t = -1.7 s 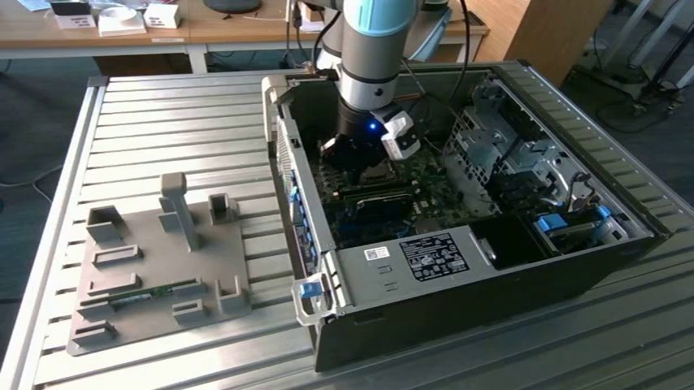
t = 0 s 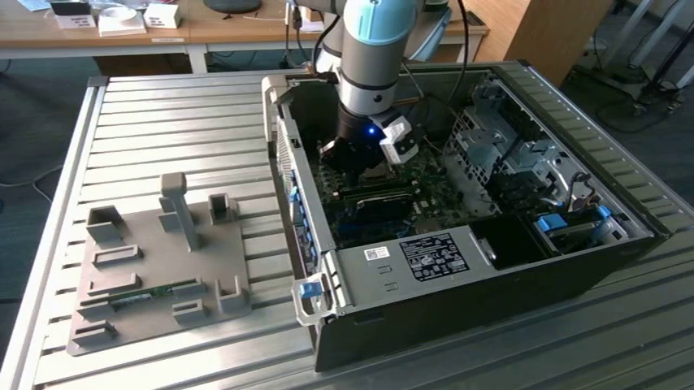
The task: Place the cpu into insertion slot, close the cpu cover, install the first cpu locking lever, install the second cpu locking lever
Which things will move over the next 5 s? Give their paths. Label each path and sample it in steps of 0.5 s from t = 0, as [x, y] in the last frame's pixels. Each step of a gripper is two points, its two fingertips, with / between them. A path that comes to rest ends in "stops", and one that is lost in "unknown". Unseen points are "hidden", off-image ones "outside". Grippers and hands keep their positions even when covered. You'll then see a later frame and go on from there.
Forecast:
gripper: [356, 181]/[356, 181] [356, 181]/[356, 181] [356, 181]/[355, 181] [356, 182]/[355, 182] [356, 181]/[355, 181] [356, 177]/[356, 177] [357, 171]/[357, 171] [358, 165]/[358, 165] [358, 164]/[358, 165] [361, 164]/[361, 164] [366, 162]/[366, 162]

